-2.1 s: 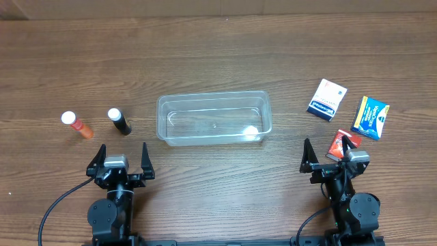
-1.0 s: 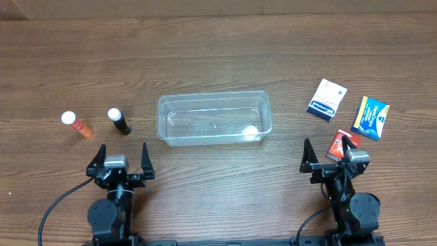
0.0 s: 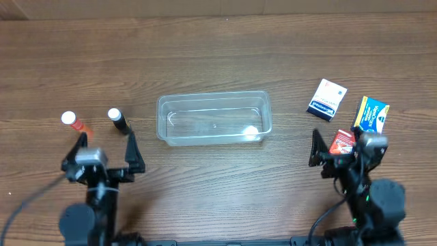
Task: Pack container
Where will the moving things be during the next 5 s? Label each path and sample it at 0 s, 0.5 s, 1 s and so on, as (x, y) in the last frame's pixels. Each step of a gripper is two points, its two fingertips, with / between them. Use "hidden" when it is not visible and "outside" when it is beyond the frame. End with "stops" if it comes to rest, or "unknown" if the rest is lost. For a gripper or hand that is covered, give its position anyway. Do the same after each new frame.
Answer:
dark bottle with white cap: (119, 121) (119, 121) (119, 121) (120, 121) (121, 117) (131, 101) (168, 102) (170, 110) stops
robot's left gripper: (84, 134)/(131, 132) (100, 132)/(140, 125) (89, 109)/(129, 101) (108, 120)/(133, 115) (117, 120)/(126, 118) (128, 92)/(137, 90) (166, 106)/(175, 105) (167, 106)/(174, 105) (169, 113)/(176, 112) (154, 102)/(186, 102) (93, 90)/(137, 80)
robot's right gripper: (313, 134)/(354, 129) (301, 119)/(339, 118) stops

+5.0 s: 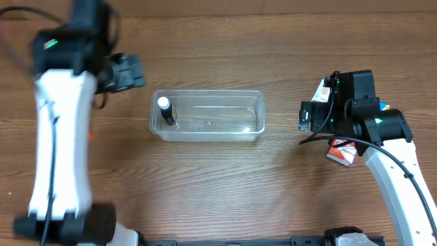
orange tube with white cap: (77, 125) (77, 125) (78, 125) (79, 124) (109, 107) (146, 115) (159, 122) (159, 126) stops
robot's left gripper: (93, 90)/(137, 80) (43, 133)/(84, 108) (60, 133)/(88, 112) (73, 127)/(79, 123) (97, 112)/(105, 108) (148, 119)/(155, 119) (161, 125)/(168, 124) (160, 124)/(166, 124) (153, 125)/(171, 124) (146, 117)/(173, 116) (85, 97)/(132, 85)

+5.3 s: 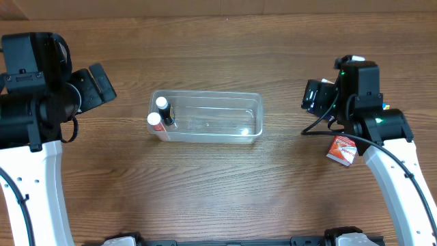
orange tube with white cap: (158, 126) (158, 126) (158, 126) (158, 126) (158, 126) (158, 126) (158, 126) (158, 126) (158, 126) (159, 126) (170, 127)
white and navy bandage box: (327, 100) (327, 100) (327, 100) (327, 100) (327, 100) (327, 100) (298, 97) (261, 93) (246, 105) (242, 116) (248, 114)
clear plastic container: (206, 117) (206, 117) (206, 117) (206, 117) (206, 117) (206, 117) (206, 117) (206, 117) (206, 117) (206, 116) (216, 114)
robot's left gripper: (57, 100)/(104, 82) (72, 101)/(115, 86) stops
robot's right gripper: (307, 93)/(346, 96) (326, 70)/(361, 82) (316, 91)/(347, 103) (313, 94)/(343, 105) (312, 96)/(342, 108) (313, 102)/(337, 111) (319, 104)/(336, 110) (255, 103)/(276, 101) (234, 120)/(253, 118) (232, 124)/(249, 122) (237, 120)/(268, 118)

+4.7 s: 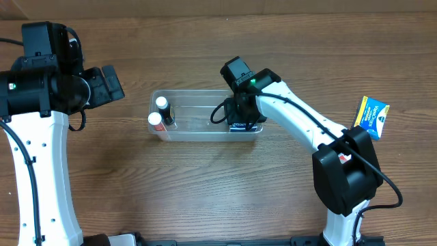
dark bottle with white cap: (165, 111) (178, 112) (179, 112) (179, 112) (179, 112) (179, 112) (179, 112) (179, 113) (178, 116) (179, 119) (179, 121)
orange tube with white cap: (159, 126) (176, 127) (176, 126) (177, 127) (177, 127) (177, 127) (177, 127) (177, 129) (176, 131) (177, 134) (178, 136)
white and navy bandage box: (242, 116) (251, 113) (251, 113) (251, 113) (251, 113) (251, 113) (251, 113) (252, 115) (252, 118) stops
blue and yellow VapoDrops box: (371, 118) (371, 118) (371, 118) (371, 118) (371, 118) (371, 119) (355, 88) (304, 76) (235, 107) (220, 119) (223, 122)
clear plastic container: (206, 115) (222, 114) (223, 113) (223, 113) (223, 113) (223, 113) (223, 113) (223, 115) (223, 118) stops
robot's right gripper: (232, 123)/(251, 120) (239, 121)/(271, 118) (389, 52)/(436, 73) (379, 105)/(415, 123) (365, 107)/(398, 123) (360, 119)/(384, 130) (361, 92)/(385, 100) (246, 86)/(270, 82) (208, 123)/(229, 119) (209, 126)/(229, 122) (208, 130)/(235, 125)

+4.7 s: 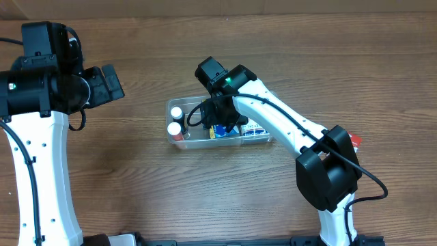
red Panadol box: (343, 148) (343, 148) (343, 148) (343, 148) (343, 148) (343, 148) (343, 113) (256, 91) (252, 104) (248, 116) (247, 119)
robot's left gripper: (73, 101)/(116, 86) (73, 101)/(116, 86) (73, 101)/(116, 86) (73, 101)/(116, 86) (73, 101)/(116, 86) (73, 101)/(116, 86) (73, 101)/(116, 86) (73, 101)/(116, 86) (73, 101)/(116, 86) (76, 99)/(119, 85) (113, 78)/(152, 74)
robot's right gripper: (210, 129)/(232, 125) (207, 130)/(236, 125) (246, 82)/(284, 82) (344, 107)/(380, 126) (328, 141)/(360, 157) (333, 147)/(351, 157) (333, 111)/(354, 120) (248, 102)/(269, 99) (244, 121)/(263, 119) (240, 114)/(268, 110) (284, 51)/(322, 53)

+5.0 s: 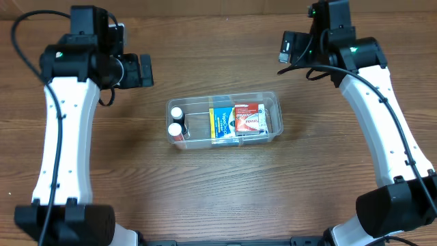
robot's left gripper: (113, 78)/(152, 74) (108, 90)/(149, 89) (100, 153)/(146, 155) (104, 167)/(148, 169) (104, 167)/(148, 169) (104, 167)/(148, 169) (104, 167)/(148, 169) (104, 167)/(148, 169) (113, 162)/(154, 165) (121, 142)/(159, 146) (119, 144)/(157, 146)
robot's right gripper: (284, 51)/(322, 53) (304, 57)/(346, 62) (310, 140)/(351, 144) (313, 144)/(353, 149) (320, 153)/(360, 158) (294, 147)/(331, 137) stops

